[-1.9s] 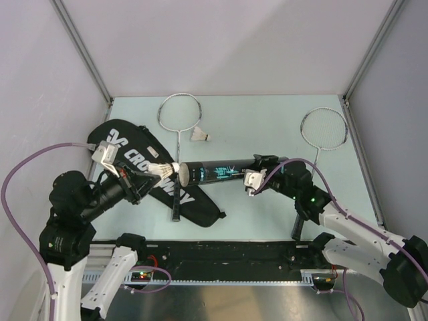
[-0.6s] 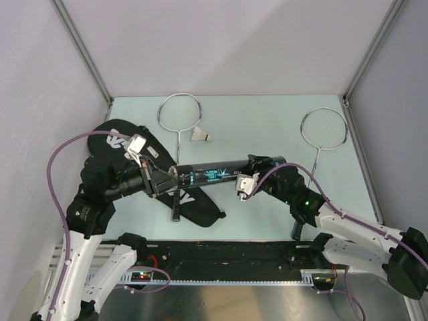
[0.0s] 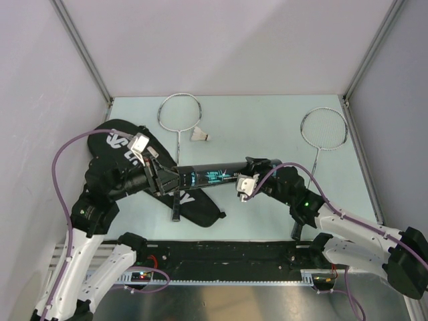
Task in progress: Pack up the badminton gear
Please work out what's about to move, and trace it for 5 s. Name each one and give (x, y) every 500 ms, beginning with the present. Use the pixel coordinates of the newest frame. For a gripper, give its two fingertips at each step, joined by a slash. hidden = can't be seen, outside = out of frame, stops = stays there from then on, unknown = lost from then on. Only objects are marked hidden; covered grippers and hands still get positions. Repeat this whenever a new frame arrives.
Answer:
black shuttlecock tube: (225, 173) (221, 171) (230, 156) (245, 148) (253, 143) (251, 144) (246, 145) (237, 156) (229, 171) (227, 176) (227, 183)
white shuttlecock: (200, 135) (200, 135) hidden hidden (200, 135) (198, 137) (191, 136) (178, 144) (169, 166) (172, 178) (173, 182)
robot's left gripper: (185, 175)/(189, 177) (170, 158)/(182, 166) (161, 140)/(179, 140) (173, 128)/(189, 125) (189, 128)/(200, 125) (199, 133)/(199, 133) (193, 130)/(193, 130) (179, 135)/(179, 135) (167, 167)/(167, 167) (172, 181)/(172, 181) (171, 181)/(171, 181)
robot's right gripper: (241, 175)/(245, 158) (243, 180)/(249, 163) (247, 178)/(257, 163) (256, 169)/(270, 156) (255, 170)/(269, 157) (255, 170)/(268, 157) (249, 172)/(262, 159) (253, 176)/(264, 161) (258, 184)/(265, 170) (254, 184)/(261, 169) (252, 186)/(258, 171)

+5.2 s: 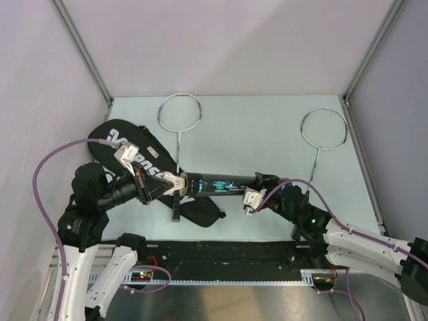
black shuttlecock tube: (229, 185) (229, 185) (228, 185) (227, 185) (227, 184) (229, 174) (245, 156) (276, 149) (307, 143) (329, 139) (332, 141)
robot's left gripper: (173, 182)/(173, 182) (183, 184)/(183, 184) (195, 184)/(195, 184) (197, 182)/(197, 182) (186, 176)/(191, 180) (169, 169)/(181, 179) (170, 159)/(186, 163) (205, 165)/(219, 165) (255, 164)/(265, 165) (266, 181)/(275, 182) (267, 184)/(269, 185)
robot's right gripper: (249, 188)/(255, 173) (249, 189)/(254, 174) (247, 188)/(253, 173) (246, 189)/(251, 174) (245, 187)/(251, 172) (246, 186)/(253, 170) (257, 165)/(272, 153) (273, 159)/(291, 152) (291, 160)/(310, 153) (299, 164)/(318, 157) (300, 166)/(320, 159)

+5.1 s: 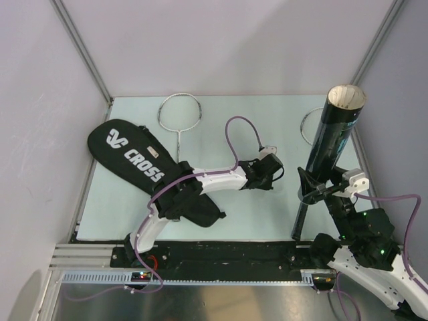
black shuttlecock tube: (332, 141) (325, 140) (309, 146) (294, 151) (291, 150) (293, 148) (292, 148) (283, 151) (255, 161) (237, 182) (234, 192)
clear plastic tube lid: hidden hidden hidden (210, 181) (210, 181) hidden hidden hidden (168, 152) (172, 166) (182, 181)
robot's left gripper: (267, 184)/(268, 185) (247, 185)/(247, 185) (211, 180)/(211, 180) (197, 175)/(207, 176) (212, 179)/(222, 181) (219, 183)/(223, 184) (219, 183)/(219, 183) (216, 165)/(216, 165) (187, 150)/(187, 150) (181, 171)/(181, 171) (189, 190)/(189, 190)
robot's right gripper: (300, 166)/(320, 159) (295, 166)/(315, 159) (279, 174)/(296, 166) (277, 176)/(294, 169) (274, 175)/(291, 167) (275, 174)/(291, 166) (274, 174)/(291, 166) (271, 176)/(287, 167) (258, 180)/(272, 167) (249, 198)/(257, 183) (247, 201)/(253, 185)

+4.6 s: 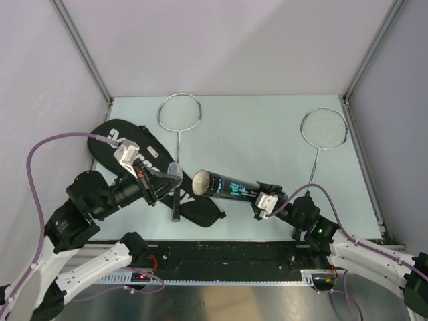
black shuttlecock tube: (235, 189) (233, 193) (232, 194) (232, 193) (232, 193) (232, 194) (232, 194) (233, 194) (233, 194) (233, 192) (229, 183)
clear plastic tube lid: (175, 173) (185, 185) (192, 192) (193, 191) (193, 191) (193, 192) (194, 192) (194, 192) (195, 191) (195, 186) (194, 171)
robot's left gripper: (182, 177)/(182, 177) (193, 193)/(193, 193) (197, 193)/(197, 193) (199, 194)/(199, 194) (200, 194)/(200, 194) (200, 193)/(201, 194) (197, 190)/(201, 195) (195, 187)/(198, 191) (196, 187)/(199, 189) (198, 184)/(202, 187) (194, 171)/(199, 173)

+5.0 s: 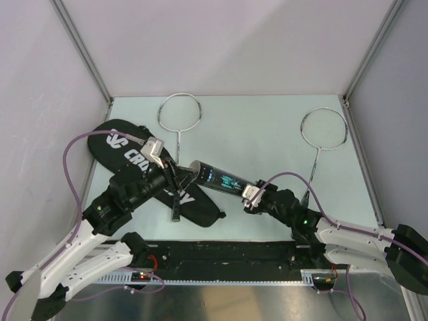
black shuttlecock tube: (229, 183) (228, 179) (258, 142) (266, 142) (273, 143) (281, 143) (276, 143) stops
clear plastic tube lid: (194, 171) (192, 167) (247, 95) (257, 122) (268, 151) (278, 180) (273, 181) (268, 181) hidden hidden hidden
white badminton racket with black grip: (179, 156) (179, 156) (179, 156) (179, 156) (179, 156) (179, 156) (179, 156) (183, 154) (201, 149) (211, 148) (218, 144)
robot's left gripper: (194, 171)/(199, 173) (179, 154)/(197, 160) (146, 155)/(170, 160) (162, 175)/(185, 178) (163, 189)/(186, 188) (163, 195)/(184, 191) (173, 197)/(186, 194) (183, 192)/(187, 191) (196, 189)/(200, 188) (205, 189)/(209, 188) (202, 189)/(213, 187)
robot's right gripper: (246, 197)/(254, 182) (243, 195)/(251, 180) (253, 165)/(268, 158) (271, 139)/(286, 142) (272, 151)/(286, 154) (272, 150)/(290, 154) (273, 137)/(291, 142) (240, 158)/(255, 161) (214, 167)/(225, 171) (202, 172)/(210, 176) (208, 176)/(209, 177)

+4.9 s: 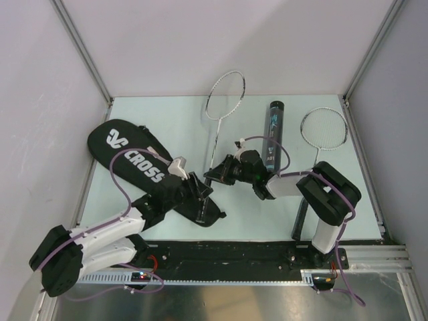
white badminton racket with black grip: (216, 145) (233, 138) (256, 125) (261, 130) (263, 131) (261, 134) (254, 145) (246, 163) (244, 179) (246, 185) (246, 191)
black Crossway racket bag: (152, 171) (152, 171) (152, 171) (152, 171) (153, 170) (162, 170) (183, 168) (195, 166) stops
robot's left gripper: (203, 190)/(212, 189) (193, 178)/(210, 176) (174, 167)/(190, 161) (176, 175)/(187, 170) (180, 176)/(185, 174) (185, 176)/(185, 176) (205, 178)/(205, 178) (205, 181)/(205, 181) (206, 176)/(206, 176) (207, 177)/(207, 177) (206, 172)/(206, 172)
robot's right gripper: (207, 175)/(207, 175) (221, 172)/(223, 173) (244, 170)/(246, 171) (251, 175)/(253, 175) (253, 176)/(255, 176) (254, 177)/(256, 177) (251, 187)/(253, 187) (250, 202)/(251, 202) (248, 211)/(249, 211) (249, 213)/(251, 214) (246, 221)/(247, 222)

